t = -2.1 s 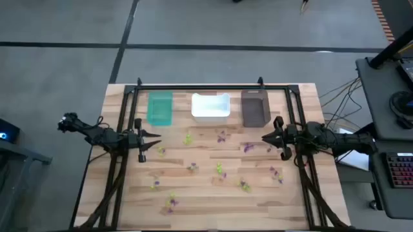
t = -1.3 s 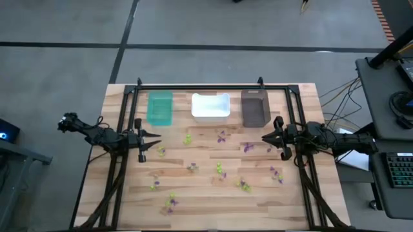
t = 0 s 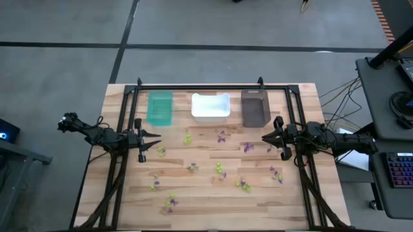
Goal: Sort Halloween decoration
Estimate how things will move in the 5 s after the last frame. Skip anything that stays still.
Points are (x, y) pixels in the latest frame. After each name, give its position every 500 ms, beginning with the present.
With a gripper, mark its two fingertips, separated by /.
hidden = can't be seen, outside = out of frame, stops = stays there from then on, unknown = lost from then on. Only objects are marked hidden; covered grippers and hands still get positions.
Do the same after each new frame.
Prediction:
robot's left gripper: (161, 137)/(161, 140) (158, 133)/(158, 136) (149, 124)/(148, 127) (162, 132)/(161, 135) (168, 134)/(168, 137) stops
robot's right gripper: (260, 141)/(260, 139) (263, 136)/(262, 135) (255, 133)/(255, 133) (252, 142)/(252, 141) (262, 144)/(263, 144) (265, 142)/(266, 142) (267, 145)/(270, 143) (268, 145)/(271, 142) (269, 145)/(272, 142) (271, 144)/(275, 141) (273, 145)/(276, 142)

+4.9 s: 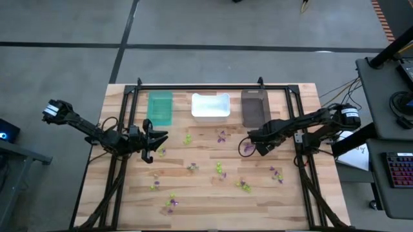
robot's left gripper: (168, 134)/(168, 137) (168, 134)/(168, 137) (168, 134)/(168, 137) (168, 133)/(168, 136) (164, 130)/(165, 133) (159, 122)/(160, 125) (167, 116)/(169, 120) (165, 112)/(167, 115) (165, 111)/(168, 114) (167, 113)/(169, 115) (173, 121)/(175, 124)
robot's right gripper: (273, 145)/(276, 142) (273, 145)/(275, 143) (273, 144)/(274, 144) (264, 138)/(264, 138) (228, 115)/(229, 115) (213, 100)/(214, 99) (211, 104)/(211, 103) (213, 107)/(213, 106) (213, 109)/(214, 108) (212, 107)/(213, 104) (214, 121)/(215, 119)

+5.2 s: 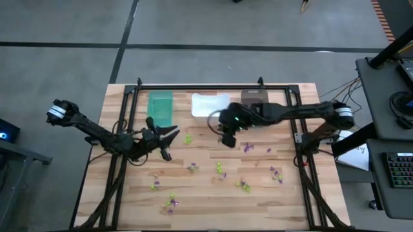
robot's left gripper: (179, 128)/(180, 131) (187, 144)/(187, 148) (185, 151)/(186, 155) (185, 150)/(185, 155) (184, 139)/(186, 147) (184, 138)/(186, 145) (183, 139)/(186, 145) stops
robot's right gripper: (218, 130)/(219, 128) (224, 150)/(224, 147) stops

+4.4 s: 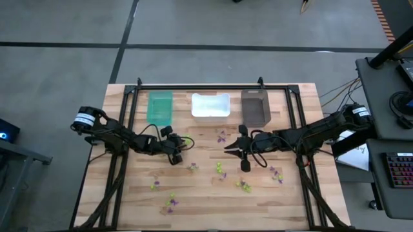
robot's left gripper: (183, 141)/(184, 144) (184, 142)/(185, 144) (185, 142)/(185, 143) (186, 146)/(187, 148) (188, 145)/(189, 148) (188, 143)/(190, 151) (189, 146)/(190, 150) (190, 147)/(191, 149) (198, 142)/(198, 143) (217, 130)/(218, 131) (239, 116)/(240, 117)
robot's right gripper: (224, 152)/(224, 149) (224, 152)/(224, 149) (224, 152)/(224, 149) (224, 151)/(224, 149) (219, 154)/(219, 152) (218, 154)/(218, 152) (218, 154)/(218, 152) (218, 154)/(218, 152) (225, 150)/(225, 147) (238, 148)/(238, 145) (247, 145)/(246, 142)

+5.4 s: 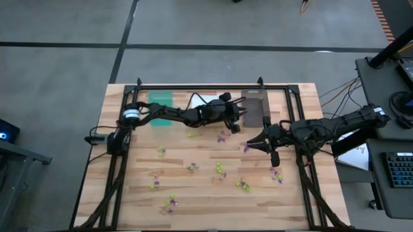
robot's left gripper: (246, 109)/(246, 111) (236, 110)/(237, 111) (215, 113)/(215, 115) (202, 114)/(203, 116) (192, 113)/(193, 115) (192, 112)/(192, 114) (189, 108)/(190, 110) (183, 106)/(183, 108) stops
robot's right gripper: (247, 146)/(247, 143) (245, 138)/(246, 136) (239, 133)/(240, 132) (239, 137)/(240, 137) (238, 134)/(238, 134) (238, 130)/(238, 130) (237, 131)/(237, 131) (237, 129)/(237, 129) (237, 129)/(237, 129) (237, 135)/(237, 135) (236, 138)/(236, 138)

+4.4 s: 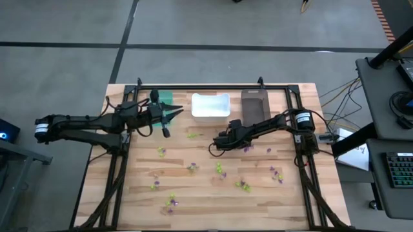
robot's left gripper: (183, 107)/(184, 109) (183, 108)/(184, 109) (184, 109)/(185, 110) (184, 108)/(185, 110) (184, 108)/(185, 110) (184, 108)/(185, 110) (184, 108)/(185, 110) (184, 108)/(185, 109) (184, 108)/(185, 109) (186, 108)/(187, 110) (193, 114)/(194, 116)
robot's right gripper: (237, 132)/(237, 132) (236, 136)/(236, 136) (235, 137)/(236, 137) (236, 137)/(238, 135) (236, 139)/(240, 134) (235, 139)/(239, 134) (236, 139)/(240, 135) (237, 139)/(238, 138) (237, 137)/(237, 137) (235, 129)/(236, 129) (248, 104)/(248, 104)

